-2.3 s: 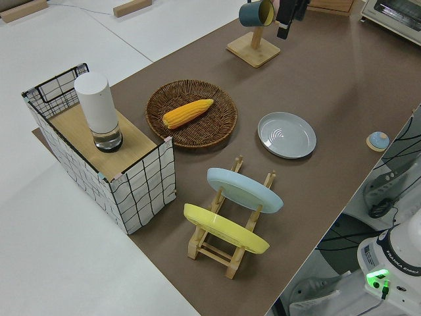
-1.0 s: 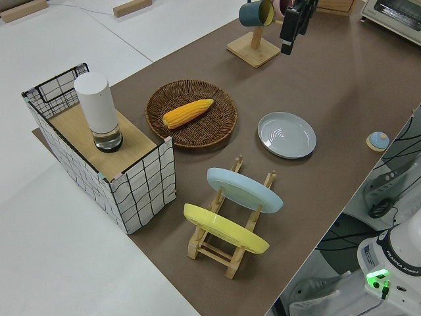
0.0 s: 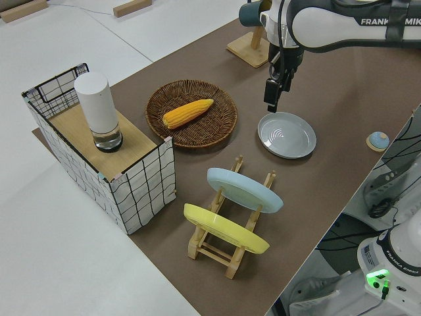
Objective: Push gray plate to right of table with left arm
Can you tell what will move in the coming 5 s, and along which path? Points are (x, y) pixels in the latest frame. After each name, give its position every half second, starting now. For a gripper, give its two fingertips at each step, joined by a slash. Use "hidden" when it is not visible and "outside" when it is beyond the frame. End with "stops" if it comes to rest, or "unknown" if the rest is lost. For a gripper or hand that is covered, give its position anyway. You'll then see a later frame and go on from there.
gray plate: (287, 135) (287, 135) (287, 135) (287, 135) (287, 135) (287, 135) (288, 134) (293, 131) (297, 128) (307, 121) (322, 109)
black robot gripper: (272, 111)/(285, 90) (270, 130)/(283, 110) (271, 144)/(283, 125) (273, 154)/(284, 137) (275, 161)/(284, 147) (276, 160)/(282, 151) (278, 157)/(281, 153) (283, 152)/(285, 148) (287, 147)/(290, 144) (298, 139)/(301, 135) (315, 126)/(317, 123)

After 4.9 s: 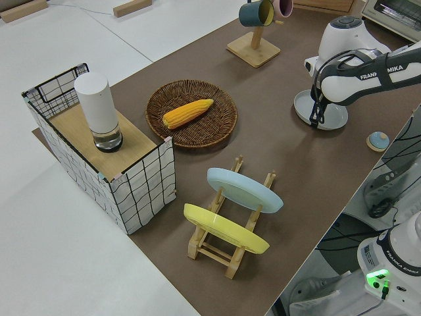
gray plate: (321, 110) (326, 104) (331, 97) (337, 91) (344, 86) (349, 82) (352, 80) (355, 77) stops
black robot gripper: (314, 127)/(316, 124) (320, 121)/(322, 118) (327, 114)/(329, 111) (334, 108)/(336, 104) (342, 103)/(344, 99) (346, 99)/(350, 95) (349, 97)/(354, 92) (352, 95)/(358, 89) (330, 92)/(339, 81) (307, 89)/(319, 72) (292, 87)/(306, 68)

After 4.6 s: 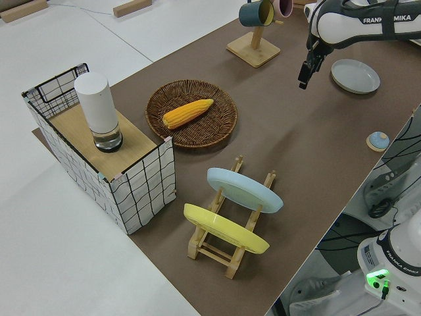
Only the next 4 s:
black robot gripper: (302, 88)/(315, 70) (290, 86)/(303, 68) (283, 77)/(298, 58) (279, 63)/(295, 44) (276, 50)/(293, 29) (277, 45)/(295, 24) (281, 44)/(298, 22) (283, 43)/(301, 21) (284, 42)/(302, 20)

